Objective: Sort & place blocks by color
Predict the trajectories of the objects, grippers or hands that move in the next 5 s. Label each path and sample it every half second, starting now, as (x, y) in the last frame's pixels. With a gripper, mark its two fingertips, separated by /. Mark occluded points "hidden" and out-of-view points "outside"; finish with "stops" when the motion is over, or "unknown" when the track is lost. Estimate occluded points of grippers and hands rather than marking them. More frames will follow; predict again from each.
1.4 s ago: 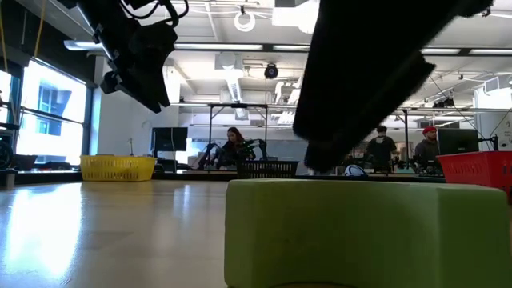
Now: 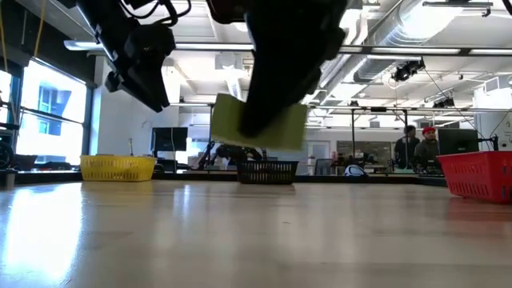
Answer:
green foam block: (258, 122) (260, 119) (262, 115) (264, 112) hidden hidden hidden hidden hidden hidden hidden
robot's left gripper: (161, 111)/(166, 107) (162, 106)/(166, 103) (168, 93)/(170, 87) (146, 89)/(146, 80) (129, 87)/(126, 77) (121, 87)/(114, 76) (123, 70)/(114, 60) (119, 55)/(107, 46) (118, 69)/(106, 59) stops
robot's right gripper: (249, 138)/(250, 139) (252, 85)/(253, 85) (262, 99)/(263, 99) (261, 119)/(261, 119) (262, 152)/(262, 152) (268, 161)/(271, 160) (268, 149)/(275, 148) (247, 106)/(252, 108) (253, 71)/(255, 73) (310, 73)/(311, 77) (364, 45)/(360, 56)

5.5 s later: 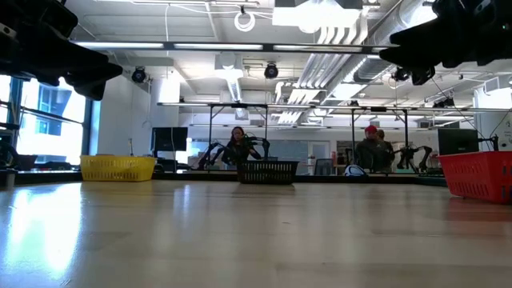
robot's right gripper: (389, 40)/(380, 52) (402, 42)/(393, 54) (402, 69)/(397, 77) stops

